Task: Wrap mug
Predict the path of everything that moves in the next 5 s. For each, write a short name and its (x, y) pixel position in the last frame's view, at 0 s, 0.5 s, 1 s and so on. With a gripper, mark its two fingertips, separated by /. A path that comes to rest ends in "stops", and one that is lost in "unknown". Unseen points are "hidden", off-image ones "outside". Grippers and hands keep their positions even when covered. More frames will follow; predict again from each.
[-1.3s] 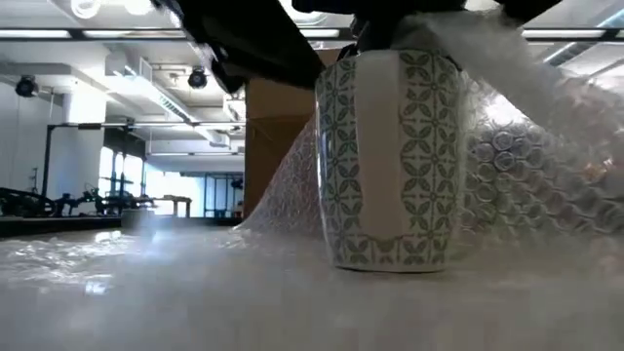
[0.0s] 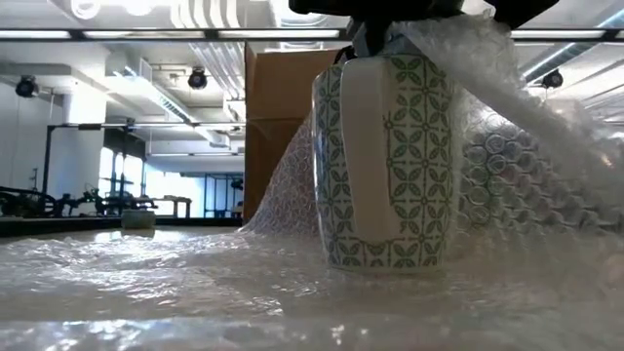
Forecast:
green patterned mug: (383, 163) (378, 163) (373, 163) (369, 163) (366, 163) stops
bubble wrap sheet: (363, 224) (372, 201) (381, 179) (390, 156) (412, 160) (435, 163) (449, 161) stops
left black gripper: outside outside outside (127, 5)/(117, 15) (232, 27)/(222, 37) (337, 50)/(327, 59) (356, 44)/(346, 54) (300, 27)/(292, 39) (244, 10)/(237, 24) (236, 5)/(230, 21) (299, 19)/(292, 33)
right black gripper: (371, 70)/(388, 70) (362, 70)/(380, 70) (354, 69)/(372, 69) (346, 68)/(364, 68) (380, 48)/(396, 48) (413, 28)/(428, 28) (453, 24)/(473, 20) (447, 22)/(469, 19) (441, 19)/(465, 18) (437, 18)/(463, 18) outside

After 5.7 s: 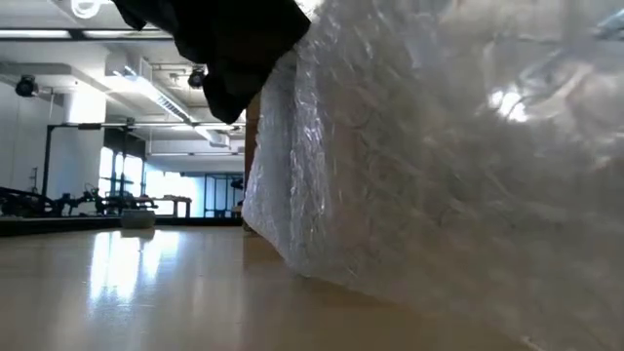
green patterned mug: (363, 164) (363, 164) (363, 164) (363, 164) (359, 164) (356, 164) stops
bubble wrap sheet: (447, 161) (449, 163) (447, 159) (447, 159) (439, 141) (437, 138) (409, 122) (400, 123) stops
left black gripper: (339, 29)/(331, 43) (339, 24)/(331, 39) (327, 0)/(317, 6) (327, 0)/(317, 6) (346, 31)/(327, 39) (351, 37)/(328, 45) (336, 2)/(322, 14) (331, 112)/(297, 138) (346, 73)/(317, 88) (349, 76)/(322, 90) (346, 71)/(320, 84)
right black gripper: outside outside (450, 24)/(470, 20) (450, 28)/(470, 24) (414, 26)/(429, 27) (405, 32)/(419, 34) (408, 59)/(434, 59) (382, 66)/(408, 68) (382, 64)/(408, 66) (381, 58)/(404, 58) (380, 60)/(406, 61)

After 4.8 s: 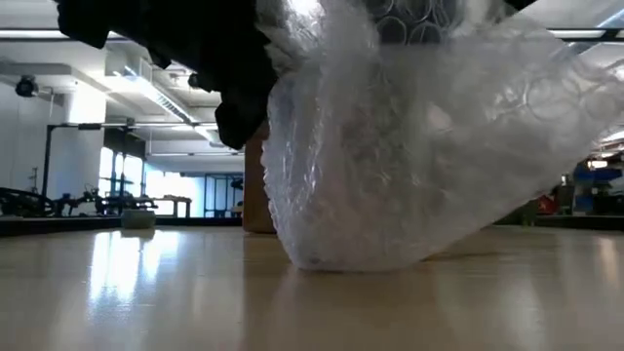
green patterned mug: (352, 165) (351, 164) (349, 164) (351, 164) (353, 164) (355, 164) (359, 164) (362, 164) stops
bubble wrap sheet: (406, 123) (398, 122) (390, 122) (384, 126) (378, 127) (378, 130) (387, 130) (396, 126) (404, 123) (409, 120) (409, 120)
left black gripper: (349, 76)/(322, 90) (340, 63)/(317, 77) (331, 51)/(312, 63) (333, 67)/(316, 79) (331, 73)/(315, 84) (328, 48)/(313, 62) (327, 42)/(313, 57) (327, 59)/(315, 74) (327, 76)/(316, 91) (327, 83)/(317, 98) (327, 83)/(317, 98)
right black gripper: (382, 60)/(408, 60) (376, 60)/(403, 61) (371, 60)/(398, 62) (361, 49)/(383, 53) (344, 44)/(370, 47) (348, 61)/(374, 63) (358, 71)/(382, 74) (361, 72)/(384, 75) (364, 73)/(387, 76) (357, 53)/(380, 58) (350, 42)/(374, 50)

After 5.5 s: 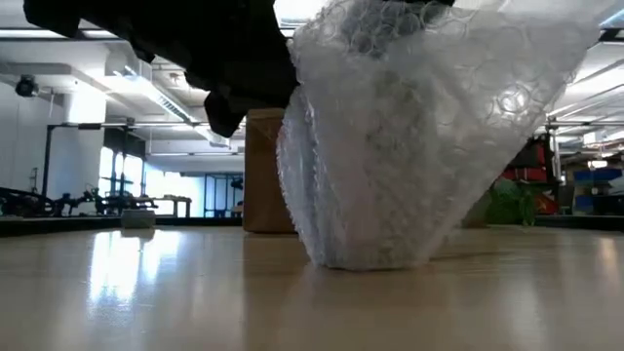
green patterned mug: (367, 165) (366, 164) (366, 163) (366, 163) (364, 162) (361, 159) (349, 112) (330, 21) hidden (331, 35) hidden
bubble wrap sheet: (409, 122) (408, 124) (407, 128) (407, 129) (398, 132) (376, 141) (352, 102) (331, 15) hidden (331, 29) hidden
left black gripper: (327, 83)/(317, 98) (327, 84)/(318, 96) (327, 85)/(320, 95) (327, 85)/(320, 95) (328, 77)/(317, 89) (331, 56)/(311, 75) (333, 44)/(307, 66) outside outside outside outside
right black gripper: (349, 47)/(372, 55) (356, 52)/(381, 60) (363, 45)/(389, 51) (352, 32)/(379, 37) (348, 50)/(381, 62) (341, 58)/(371, 75) (336, 63)/(366, 83) outside outside (318, 36)/(342, 43) (321, 107)/(346, 112)

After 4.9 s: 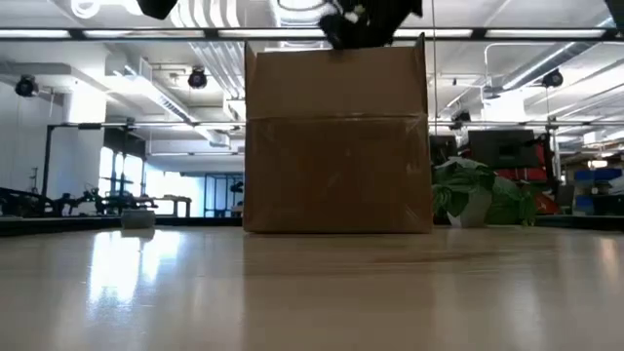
brown cardboard box: (337, 139) (337, 139) (337, 139) (351, 122) (365, 135) (365, 135) (365, 135) (367, 135) (354, 135) (329, 135) (304, 135)
right black gripper: (322, 102)/(346, 107) (317, 127)/(346, 132) (310, 127)/(356, 132) (327, 83)/(375, 83) (346, 12)/(355, 28) outside outside (365, 3)/(375, 10) (360, 12)/(371, 18) (353, 27)/(362, 32) (346, 42)/(354, 46)

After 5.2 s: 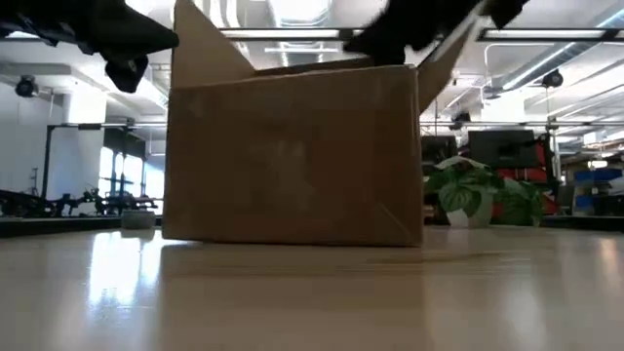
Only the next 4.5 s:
brown cardboard box: (294, 135) (294, 132) (294, 129) (293, 128) (293, 128) (293, 128) (291, 134) (289, 139) (287, 145) (287, 145)
left black gripper: (179, 37)/(177, 45) (180, 38)/(178, 46) (180, 39)/(178, 46) (176, 54)/(173, 61) (168, 79)/(165, 85) (161, 103)/(156, 109) (184, 108)/(179, 114) (207, 113)/(203, 119) (230, 118)/(226, 124) (176, 54)/(174, 60)
right black gripper: (343, 48)/(351, 52) outside outside outside outside (382, 98)/(388, 105) (374, 99)/(380, 106) (367, 100)/(371, 107) (359, 101)/(363, 107) (422, 79)/(425, 86)

